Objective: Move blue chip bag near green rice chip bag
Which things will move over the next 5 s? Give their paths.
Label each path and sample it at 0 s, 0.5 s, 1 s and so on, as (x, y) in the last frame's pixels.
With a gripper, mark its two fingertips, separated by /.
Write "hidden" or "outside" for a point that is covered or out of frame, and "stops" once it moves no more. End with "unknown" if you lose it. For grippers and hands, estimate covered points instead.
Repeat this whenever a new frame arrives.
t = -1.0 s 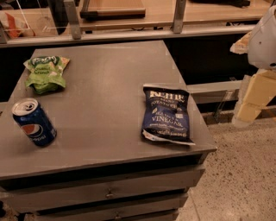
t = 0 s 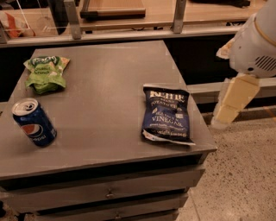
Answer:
blue chip bag: (166, 114) (166, 114) (166, 114) (167, 114) (169, 111) (172, 108) (179, 103) (181, 98) (178, 73) (176, 67) (172, 62)
robot gripper: (218, 126)/(218, 55) (182, 129)/(196, 68) (163, 131)/(182, 78) (155, 130)/(175, 85) (157, 128)/(174, 90) (162, 125)/(175, 97) (170, 118)/(176, 107) (173, 111)/(177, 102) (173, 85)/(176, 79) (173, 80)/(175, 74) (170, 75)/(172, 69)

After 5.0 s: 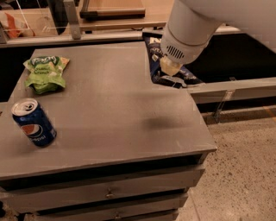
blue chip bag: (172, 62) (141, 42) (121, 35) (109, 32) (89, 30) (86, 36) (84, 43) (84, 48) (82, 54) (78, 58) (78, 62)
robot gripper: (170, 75)/(172, 69) (144, 57)/(145, 50) (127, 49)/(128, 44) (116, 46)/(117, 40) (99, 41)/(99, 37) (94, 46)/(94, 42) (91, 51)/(91, 47) (91, 56)/(92, 52) (88, 61)/(88, 57) (85, 65)/(85, 59) (85, 71)/(86, 57)

